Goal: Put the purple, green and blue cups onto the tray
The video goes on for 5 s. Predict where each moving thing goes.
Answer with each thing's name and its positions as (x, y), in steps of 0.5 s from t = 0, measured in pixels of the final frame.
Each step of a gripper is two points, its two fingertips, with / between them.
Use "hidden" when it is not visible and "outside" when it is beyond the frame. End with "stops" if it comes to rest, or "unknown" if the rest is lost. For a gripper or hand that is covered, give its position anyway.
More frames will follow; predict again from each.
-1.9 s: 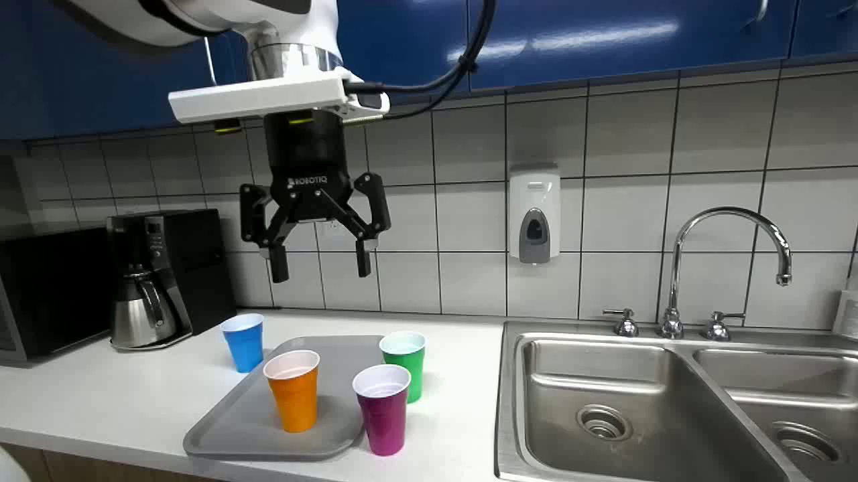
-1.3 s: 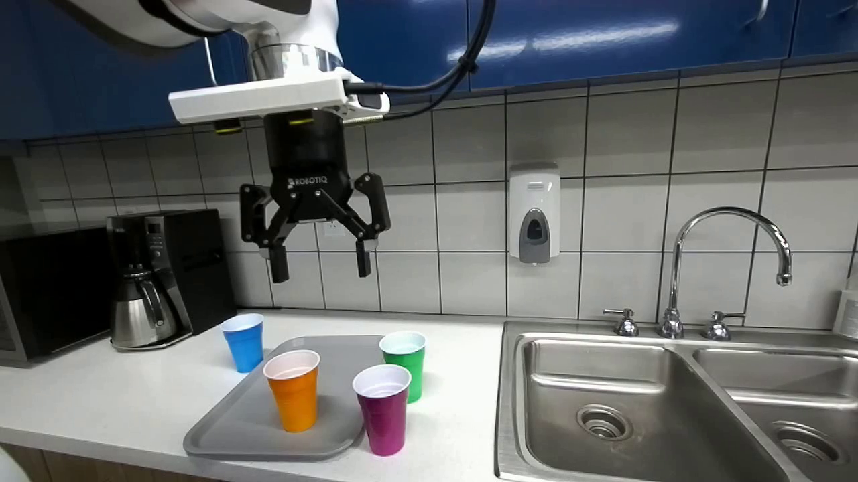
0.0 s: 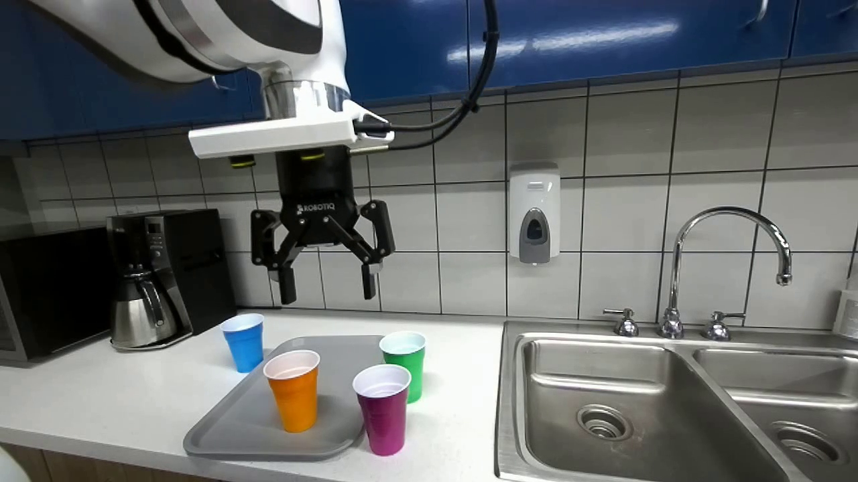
gripper: (370, 297)/(295, 303) (381, 327)/(312, 333) (388, 343)/(326, 347) (391, 364)/(333, 365) (390, 383)/(335, 383) stops

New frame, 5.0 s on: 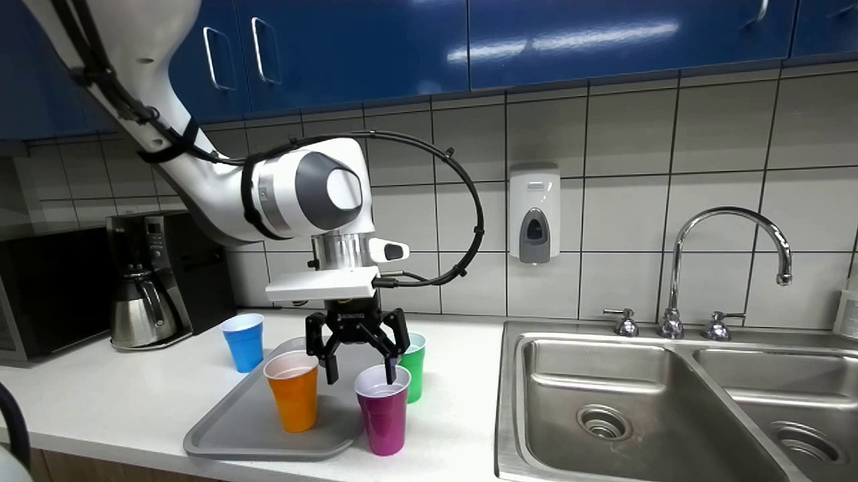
purple cup: (383, 408) (383, 408) (383, 408) (383, 408) (386, 408) (387, 408) (386, 402) (382, 390) (378, 378) (364, 373) (353, 368)
gripper: (391, 381)/(336, 383) (392, 380)/(339, 383) (390, 384)/(339, 388) (389, 393)/(340, 396) (376, 399)/(356, 401) (367, 403)/(365, 403) (367, 402)/(366, 403) (368, 391)/(367, 391) (358, 372)/(357, 372) (345, 368)/(343, 368) (333, 363)/(331, 364)

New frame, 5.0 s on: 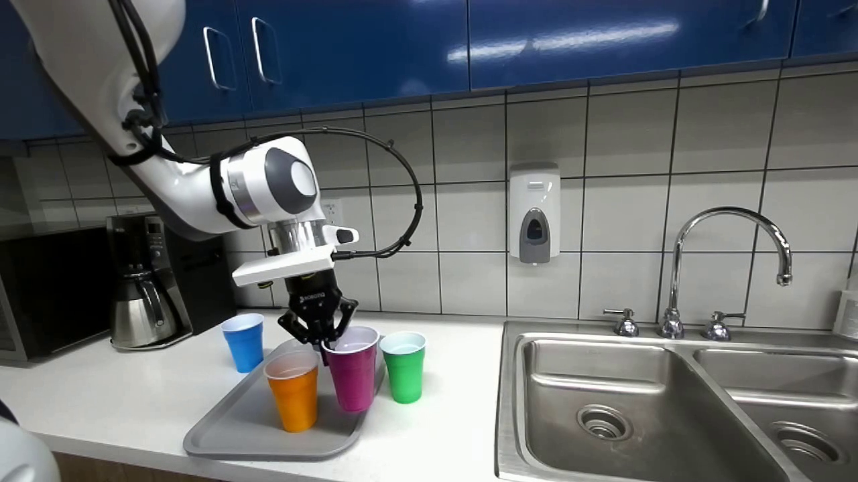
gripper: (333, 363)/(331, 364) (332, 359)/(331, 359) (336, 355)/(334, 356) (325, 353)/(324, 353) (321, 357)/(319, 357) (324, 362)/(319, 363) (336, 356)/(307, 362) (342, 338)/(302, 346) (360, 325)/(321, 332) (384, 316)/(346, 321) (397, 325)/(360, 326)

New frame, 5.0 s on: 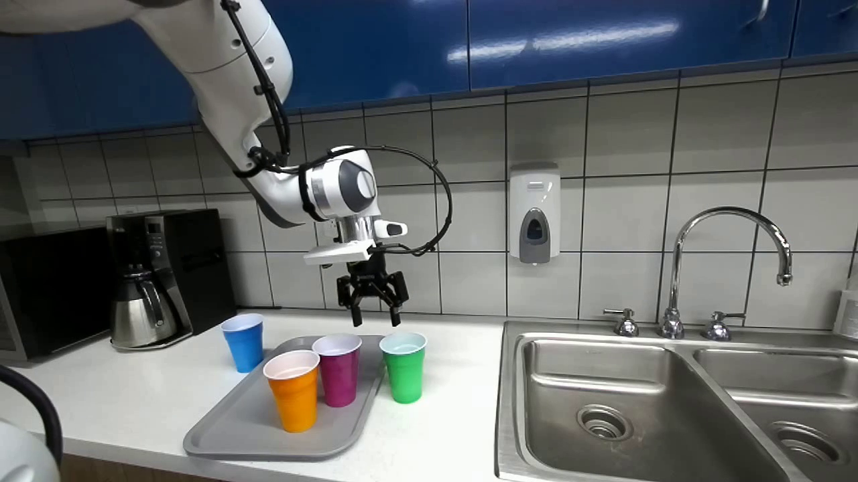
green cup: (404, 366) (404, 366) (404, 366) (404, 366) (403, 359) (401, 345) (400, 332) (388, 325) (378, 322) (371, 324) (365, 327)
gripper: (397, 325)/(360, 326) (404, 334)/(369, 332) (412, 342)/(378, 338) (408, 349)/(387, 347) (398, 351)/(397, 351) (396, 347)/(395, 347) (388, 323)/(387, 323) (374, 312)/(373, 312) (363, 313)/(362, 313) (356, 316)/(354, 316) (353, 317)/(351, 317)

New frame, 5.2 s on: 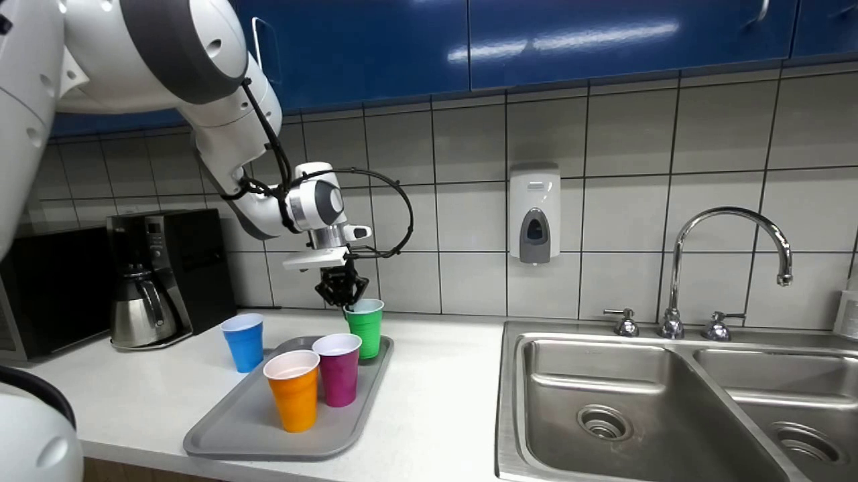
gripper: (352, 319)/(350, 319) (352, 328)/(351, 328) (360, 322)/(341, 325) (367, 297)/(333, 304) (366, 296)/(331, 304) (366, 296)/(331, 304) (366, 296)/(331, 304) (360, 298)/(325, 305) (344, 298)/(308, 306) (324, 304)/(288, 308) (310, 307)/(274, 310)

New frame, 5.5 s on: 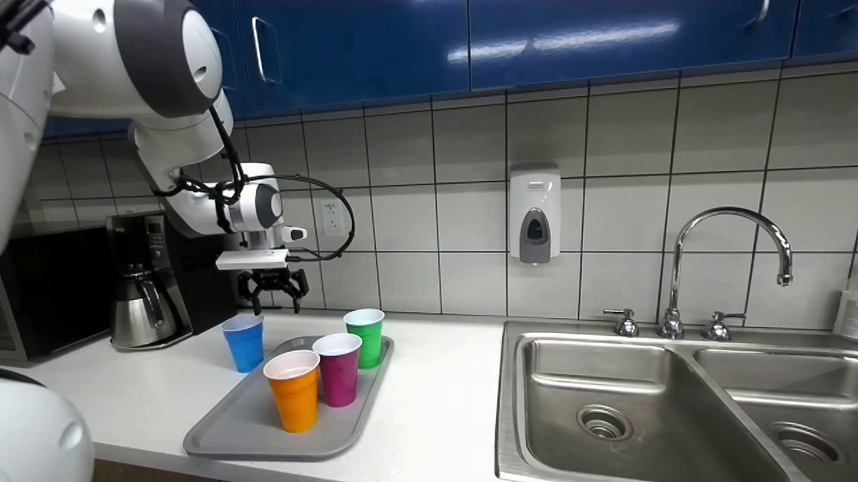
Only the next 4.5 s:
blue cup: (244, 341) (244, 341) (244, 341) (241, 342) (237, 343) (233, 339) (248, 321) (280, 322) (291, 330) (291, 336)
gripper: (298, 311)/(261, 314) (284, 317)/(246, 320) (282, 331)/(244, 334) (276, 337)/(251, 339) (258, 344)/(255, 344) (251, 340)/(251, 340) (267, 324)/(266, 324) (298, 322)/(297, 322) (308, 329)/(307, 329) (308, 337)/(307, 337)

